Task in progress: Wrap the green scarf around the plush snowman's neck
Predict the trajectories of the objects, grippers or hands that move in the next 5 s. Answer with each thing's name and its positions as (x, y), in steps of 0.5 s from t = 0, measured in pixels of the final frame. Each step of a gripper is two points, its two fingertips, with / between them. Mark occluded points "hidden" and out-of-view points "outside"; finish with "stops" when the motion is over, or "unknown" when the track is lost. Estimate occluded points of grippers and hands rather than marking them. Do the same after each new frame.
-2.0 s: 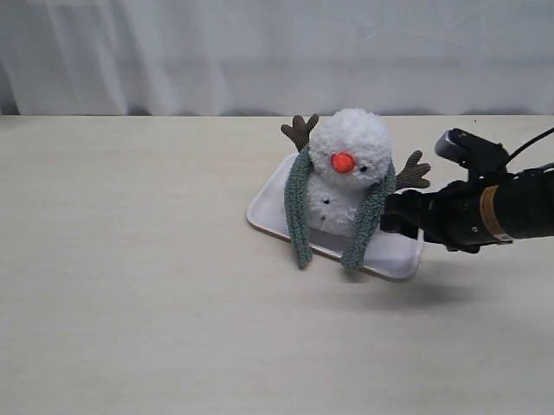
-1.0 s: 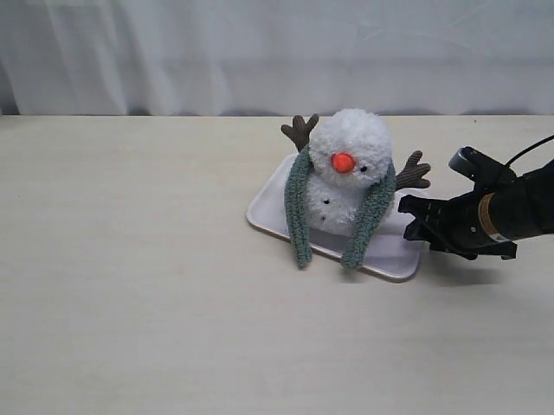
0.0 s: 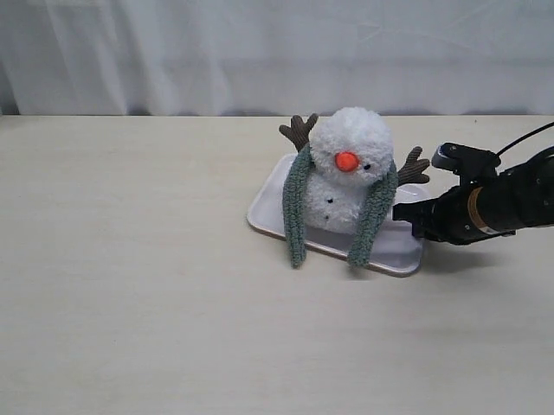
white plush snowman: (348, 172) (348, 172) (348, 172) (348, 172) (348, 172) (348, 175) (346, 187) (347, 197) (347, 207) stops
green knitted scarf: (336, 202) (336, 202) (336, 202) (336, 202) (336, 202) (336, 206) (339, 221) (343, 231) (348, 242) stops
white rectangular tray: (341, 215) (341, 215) (341, 215) (341, 215) (341, 215) (341, 218) (341, 230) (342, 239) (342, 247) stops
robot's right gripper: (413, 228)/(427, 230) (421, 201)/(441, 202) (552, 127)/outside (440, 227)/(475, 240) (409, 230)/(443, 242) (417, 237)/(439, 243) (424, 246)/(430, 246) (420, 247)/(434, 247) (442, 238)/(475, 237) (467, 222)/(504, 223) (452, 216)/(487, 216)

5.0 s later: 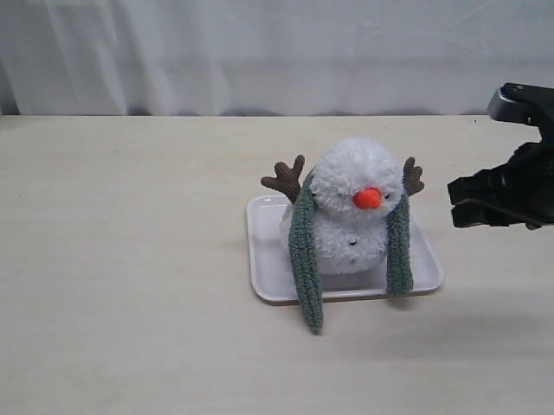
robot's right gripper: (452, 216)/(487, 216) (426, 180)/(456, 181) (474, 156)/(478, 155) (433, 170)/(455, 167) (326, 270)/(355, 254) (297, 301)/(336, 277) (302, 293)/(312, 286) (302, 259)/(304, 256) (283, 302)/(319, 281) (293, 297)/(321, 287) (300, 287)/(303, 285)

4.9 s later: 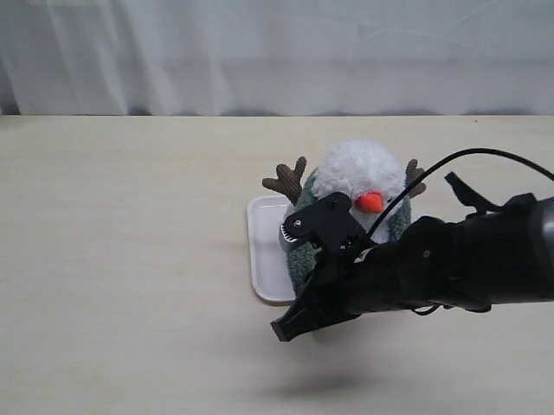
green knitted scarf: (348, 241) (354, 237) (360, 233) (359, 234) (357, 235) (357, 235) (358, 237) (351, 242) (357, 241) stops
robot's right gripper: (302, 298)/(305, 296) (342, 274)/(344, 271) (380, 274)/(382, 270) (391, 290)/(423, 259) (380, 278)/(410, 259) (394, 270)/(397, 268) (394, 276)/(397, 275) (353, 293)/(362, 290) (335, 321)/(378, 308) (343, 373)/(372, 361) (392, 233)/(395, 231)

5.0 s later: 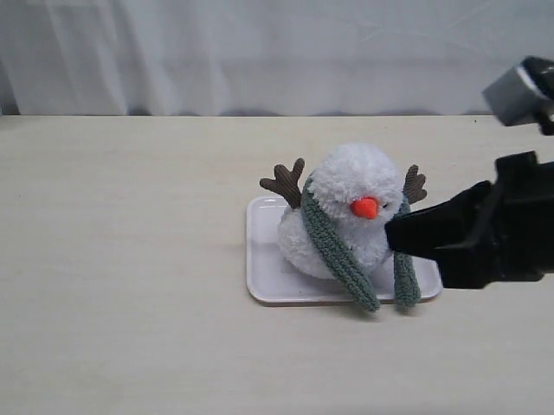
robot's right gripper: (392, 233)/(395, 231) (511, 236)/(513, 232) outside outside outside outside outside outside stops

